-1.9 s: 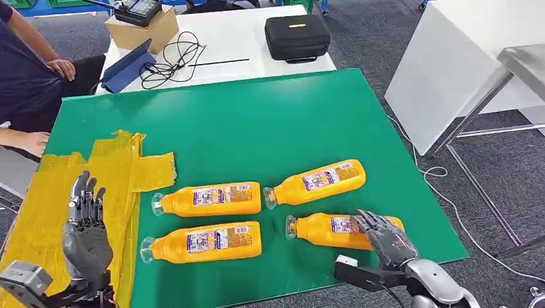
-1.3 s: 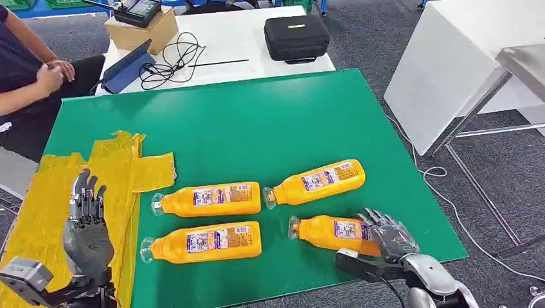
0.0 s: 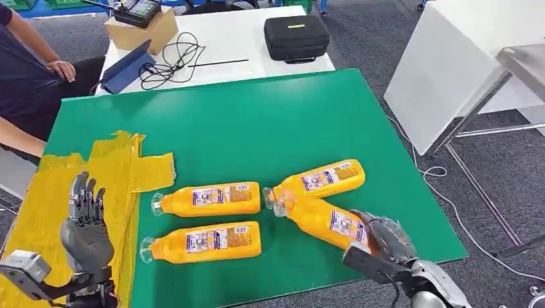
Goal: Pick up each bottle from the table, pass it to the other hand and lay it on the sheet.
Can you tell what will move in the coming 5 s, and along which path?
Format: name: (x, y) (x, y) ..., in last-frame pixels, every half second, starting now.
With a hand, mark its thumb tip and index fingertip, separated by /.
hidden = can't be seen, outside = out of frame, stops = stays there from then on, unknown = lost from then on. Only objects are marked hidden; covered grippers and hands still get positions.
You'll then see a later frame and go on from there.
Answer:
orange detergent bottle: (330, 225) (300, 159) (201, 121) (156, 144) (141, 173) (134, 197) (134, 197) (132, 192) (84, 191) (83, 183) (95, 173)
left robot hand: (66, 224)/(102, 189) (100, 216)/(114, 187) (146, 195)/(140, 168) (161, 183)/(149, 159) (155, 185)/(146, 162) (148, 195)/(143, 172) (148, 195)/(141, 175) (145, 186)/(137, 168) (113, 183)/(90, 166) (114, 183)/(95, 158) (126, 183)/(115, 148)
right robot hand: (353, 248)/(351, 213) (299, 192)/(313, 143) (221, 162)/(228, 115) (181, 173)/(189, 133) (175, 198)/(174, 156) (177, 221)/(163, 175) (177, 223)/(163, 175) (180, 220)/(172, 168) (230, 192)/(238, 138) (252, 182)/(257, 130) (265, 179)/(259, 130)
person's right hand: (48, 146)/(51, 155) (48, 146)/(49, 157) (46, 143)/(46, 158) (48, 136)/(46, 151) (43, 126)/(45, 137) (23, 105)/(37, 115) (12, 108)/(26, 117) (12, 106)/(26, 115) stops
person's left hand: (55, 69)/(69, 81) (49, 69)/(65, 81) (36, 65)/(49, 75) (31, 61)/(45, 72) (30, 61)/(45, 72) (29, 60)/(44, 69) (30, 60)/(44, 70) (26, 53)/(41, 60) stops

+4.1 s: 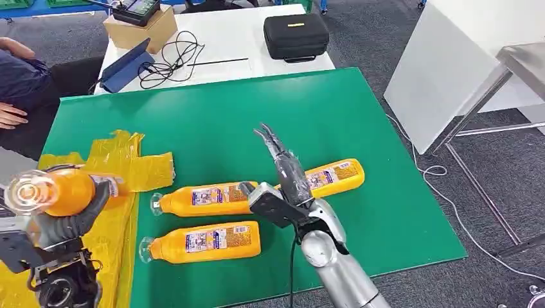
orange detergent bottle: (72, 191) (85, 181) (98, 171) (113, 155) (129, 139) (135, 117) (138, 104) (141, 104) (143, 109) (133, 102) (116, 87)
left robot hand: (106, 183)/(78, 166) (117, 183)/(99, 156) (128, 183)/(119, 146) (141, 182)/(125, 145) (155, 181)/(132, 143) (116, 174)/(103, 147) (23, 174)/(35, 167) (1, 208)/(12, 191) (0, 220)/(9, 200) stops
right robot hand: (242, 185)/(255, 130) (255, 182)/(257, 130) (267, 178)/(260, 130) (267, 187)/(257, 139) (266, 196)/(255, 148) (252, 215)/(242, 166) (232, 247)/(227, 199) (216, 262)/(206, 221) (213, 264)/(202, 225) (213, 261)/(203, 224) (213, 256)/(204, 221)
person's right hand: (12, 105)/(26, 113) (12, 103)/(27, 112) (13, 102)/(28, 111) (12, 102)/(27, 111) (12, 102)/(27, 111) (20, 95)/(34, 104) (39, 76)/(53, 85) (82, 86)/(93, 101) (110, 92)/(119, 116) (115, 93)/(125, 117) (107, 93)/(121, 112)
person's left hand: (20, 51)/(34, 59) (22, 51)/(37, 58) (24, 51)/(39, 58) (26, 52)/(42, 59) (28, 53)/(44, 60) (28, 54)/(44, 61) (28, 57)/(44, 64) (29, 57)/(45, 64) (31, 57)/(47, 64) stops

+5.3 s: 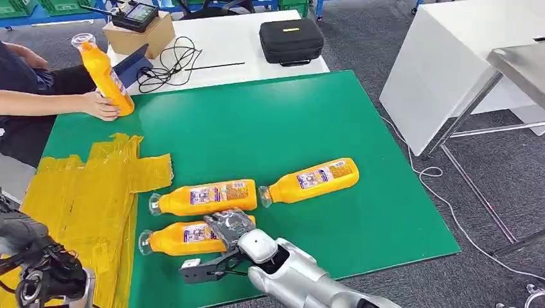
orange detergent bottle: (200, 237) (194, 201) (203, 159) (194, 129) (161, 155) (155, 162) (154, 168) (152, 174) (151, 178) (147, 182) (130, 184)
left robot hand: (0, 218)/(7, 197) (1, 215)/(27, 198) (27, 206)/(47, 197) (84, 189)/(74, 183) (122, 170)/(108, 163) (137, 169)/(132, 158) (141, 172)/(137, 155) (141, 174)/(136, 154) (140, 175)/(133, 154) (135, 176)/(127, 155) (118, 174)/(110, 155)
right robot hand: (213, 253)/(204, 219) (213, 231)/(207, 187) (218, 199)/(221, 148) (209, 170)/(216, 121) (184, 186)/(186, 145) (181, 192)/(181, 147) (182, 199)/(178, 151) (182, 204)/(176, 155) (183, 208)/(173, 159) (184, 210)/(173, 160) (191, 208)/(185, 151)
person's right hand: (102, 94)/(118, 108) (57, 84)/(70, 95) (22, 84)/(33, 93) (10, 103)/(20, 109) (12, 106)/(25, 112) stops
person's left hand: (32, 61)/(47, 69) (23, 59)/(36, 67) (16, 56)/(28, 65) (15, 54)/(28, 62) stops

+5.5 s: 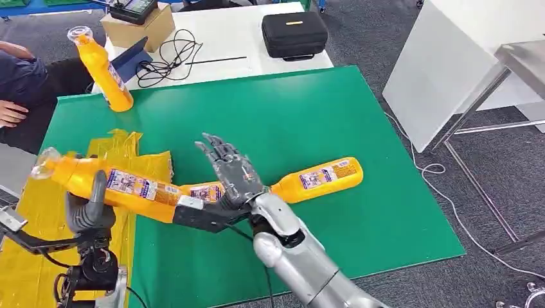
orange detergent bottle: (114, 187) (44, 170) (31, 145) (58, 155) (97, 165) (113, 173) (125, 164) (129, 150) (132, 139) (130, 132) (108, 115)
orange detergent bottle: (205, 198) (205, 198) (205, 198) (205, 198) (205, 198) (206, 198) (211, 197) (218, 196) stops
left robot hand: (101, 172)/(94, 156) (57, 155)/(38, 146) (60, 143)/(17, 140) (102, 163)/(97, 117) (136, 173)/(138, 134) (156, 192)/(150, 148) (161, 195)/(143, 157) (147, 188)/(123, 154) (70, 156)/(34, 130) (24, 168)/(0, 144) (15, 179)/(3, 160)
right robot hand: (198, 206)/(196, 143) (206, 192)/(204, 136) (209, 184)/(205, 134) (213, 203)/(203, 148) (221, 210)/(209, 155) (224, 213)/(211, 159) (222, 215)/(208, 163) (218, 216)/(205, 165) (212, 213)/(204, 167) (223, 214)/(222, 181) (223, 214)/(221, 178)
person's right hand: (12, 102)/(26, 109) (12, 102)/(26, 109) (12, 102)/(26, 109) (12, 102)/(26, 109) (12, 102)/(26, 109) (12, 102)/(26, 109) (14, 103)/(28, 110) (29, 104)/(42, 112) (71, 104)/(79, 117) (106, 118)/(108, 144) (96, 109)/(105, 136)
person's left hand: (18, 53)/(33, 60) (18, 52)/(33, 59) (18, 52)/(33, 59) (18, 52)/(33, 59) (17, 52)/(32, 58) (17, 52)/(32, 58) (17, 52)/(32, 58) (19, 54)/(35, 61) (26, 56)/(40, 63) (30, 56)/(43, 62) (35, 57)/(49, 63)

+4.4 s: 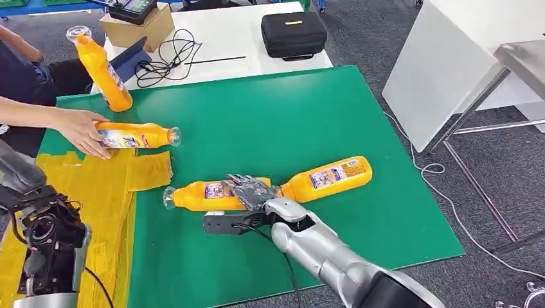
orange detergent bottle: (135, 136) (111, 117) (98, 107) (89, 98) stops
orange detergent bottle: (220, 195) (220, 193) (208, 190) (196, 179) (178, 145) (164, 151) (145, 171) (138, 172) (138, 174) (124, 179) (75, 183)
left robot hand: (26, 166)/(0, 140) (17, 179)/(0, 160) (8, 181)/(14, 159) (13, 186)/(40, 165) (76, 195)/(105, 185) (129, 176)/(138, 164) (135, 171)/(130, 149) (129, 167)/(123, 142) (129, 166)/(127, 143) (119, 165)/(109, 144) (85, 172)/(51, 157)
right robot hand: (223, 214)/(222, 181) (223, 214)/(221, 179) (220, 212)/(217, 176) (216, 203)/(211, 167) (206, 179)/(200, 135) (193, 186)/(188, 139) (181, 202)/(170, 156) (177, 205)/(163, 159) (177, 209)/(163, 161) (181, 213)/(174, 160) (207, 181)/(215, 126)
person's right hand: (108, 120)/(109, 146) (97, 108)/(106, 136) (91, 112)/(104, 135) (83, 113)/(95, 134) (56, 99)/(60, 125) (17, 93)/(28, 108) (12, 108)/(26, 117) (11, 105)/(26, 114) stops
person's left hand: (29, 55)/(42, 62) (36, 57)/(50, 63) (30, 57)/(44, 63) (25, 57)/(39, 64) (23, 56)/(36, 62) (17, 51)/(30, 60) (19, 52)/(34, 60) stops

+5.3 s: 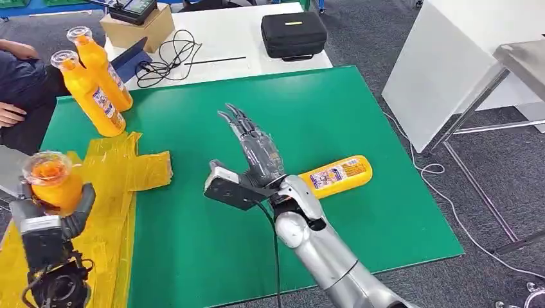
orange detergent bottle: (58, 187) (99, 210) (128, 214) (135, 209) (136, 208) (136, 208) (123, 200) (46, 135) (40, 106) (57, 90) (66, 80)
orange detergent bottle: (324, 180) (324, 180) (324, 180) (326, 181) (327, 181) (327, 181) (327, 181) (327, 181) (335, 184) (345, 188) (351, 190)
left robot hand: (89, 185)/(30, 174) (129, 208)/(102, 179) (160, 221)/(148, 184) (171, 219)/(150, 180) (118, 204)/(102, 167) (24, 200)/(38, 162) (1, 207)/(13, 162) (0, 215)/(6, 165) (0, 221)/(4, 173) (0, 227)/(3, 182) (0, 230)/(2, 187)
right robot hand: (213, 163)/(218, 111) (226, 156)/(227, 103) (230, 152)/(229, 100) (266, 145)/(257, 104) (316, 157)/(307, 118) (357, 183)/(349, 143) (360, 188)/(353, 151) (341, 189)/(333, 155) (346, 193)/(339, 161) (357, 199)/(353, 168) (364, 203)/(361, 172)
person's right hand: (11, 104)/(26, 111) (11, 104)/(26, 111) (11, 105)/(26, 114) (20, 105)/(33, 112) (45, 88)/(55, 96) (96, 146)/(97, 164) (105, 175)/(99, 200) (38, 139)/(56, 162) (35, 118)/(54, 136) (51, 103)/(65, 117) (61, 94)/(71, 105)
person's left hand: (20, 53)/(36, 60) (20, 53)/(36, 60) (21, 54)/(37, 61) (26, 55)/(42, 63) (37, 55)/(51, 64) (36, 55)/(50, 64) (38, 58)/(53, 66) (43, 57)/(57, 65) (44, 52)/(58, 62) (44, 48)/(58, 58) (44, 45)/(58, 56)

